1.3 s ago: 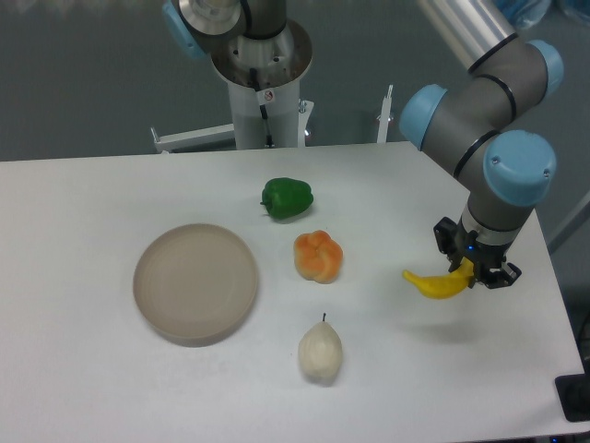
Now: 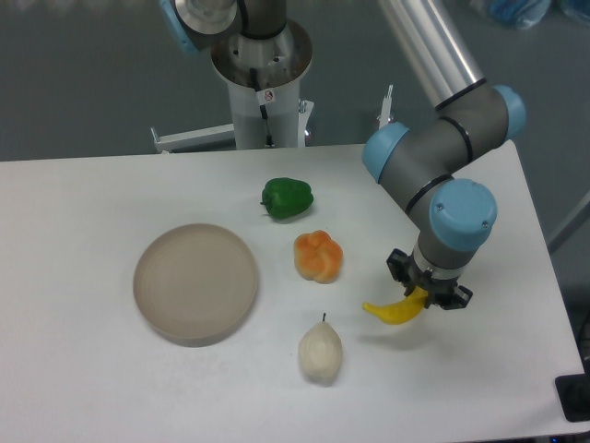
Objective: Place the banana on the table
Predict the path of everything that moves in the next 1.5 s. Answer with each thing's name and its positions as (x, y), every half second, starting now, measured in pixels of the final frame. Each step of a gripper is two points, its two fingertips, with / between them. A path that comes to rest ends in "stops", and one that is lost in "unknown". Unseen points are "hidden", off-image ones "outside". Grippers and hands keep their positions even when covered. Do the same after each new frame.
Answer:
yellow banana: (408, 298) (395, 299) (391, 297) (391, 297)
gripper: (421, 301)/(415, 298) (409, 300)/(400, 295) (442, 309)/(395, 287) (506, 310)/(458, 281)

